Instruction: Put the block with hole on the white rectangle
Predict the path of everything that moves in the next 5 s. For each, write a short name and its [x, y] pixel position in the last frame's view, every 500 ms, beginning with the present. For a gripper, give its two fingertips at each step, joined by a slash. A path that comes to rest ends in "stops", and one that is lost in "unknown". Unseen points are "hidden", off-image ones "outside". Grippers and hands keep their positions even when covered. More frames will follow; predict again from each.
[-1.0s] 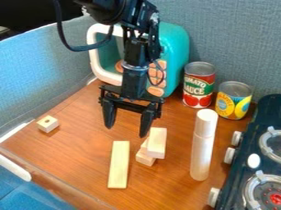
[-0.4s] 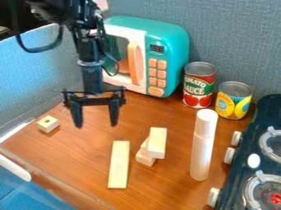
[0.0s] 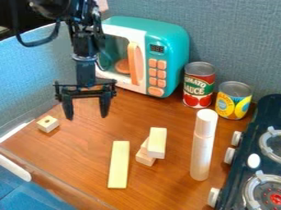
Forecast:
wooden block with hole: [48, 124] [48, 124] [48, 124] [48, 124] [48, 124] [47, 124] [53, 130] [81, 137] [108, 144] [120, 147] [120, 150]
black robot gripper: [70, 120]/[104, 117] [66, 116]/[94, 111] [49, 127]/[75, 117] [37, 132]/[62, 121] [36, 130]/[59, 118] [36, 131]/[57, 121] [46, 135]/[64, 127] [72, 140]/[92, 138] [98, 145]/[119, 148] [107, 147]/[131, 152] [103, 146]/[135, 152]

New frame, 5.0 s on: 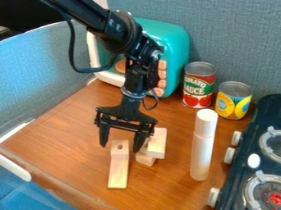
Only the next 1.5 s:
black robot gripper: [103, 146]/[135, 152] [102, 141]/[135, 147] [94, 118]/[126, 126] [89, 111]/[122, 120]

